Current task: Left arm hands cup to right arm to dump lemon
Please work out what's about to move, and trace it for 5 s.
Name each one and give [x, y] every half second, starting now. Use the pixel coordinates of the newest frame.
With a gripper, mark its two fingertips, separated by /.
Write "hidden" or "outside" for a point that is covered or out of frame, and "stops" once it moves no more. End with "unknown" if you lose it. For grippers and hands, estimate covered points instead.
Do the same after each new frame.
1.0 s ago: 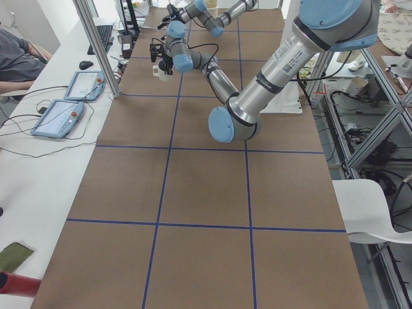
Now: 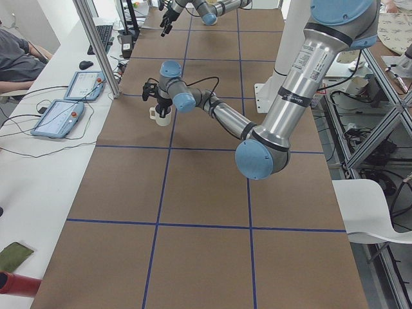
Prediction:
white mug: [162, 116] [168, 141] [174, 161] [179, 170] [184, 179] [184, 179] [184, 179] [184, 179] [184, 179] [184, 179] hidden
robot's left gripper: [162, 117]/[162, 117] [164, 142]/[164, 142] [173, 166]/[173, 166] [179, 177]/[179, 176] [177, 180]/[181, 174] [165, 187]/[175, 171] [156, 212]/[168, 192] [161, 223]/[172, 202] [164, 223]/[174, 202] [170, 228]/[179, 205] [175, 225]/[183, 202]
robot's right gripper: [162, 35]/[161, 27] [168, 28]/[168, 21] [173, 18]/[171, 12] [177, 16]/[175, 10] [178, 16]/[176, 10] [181, 14]/[179, 9] [186, 13]/[184, 8] [197, 8]/[195, 3] [209, 6]/[208, 0] stops

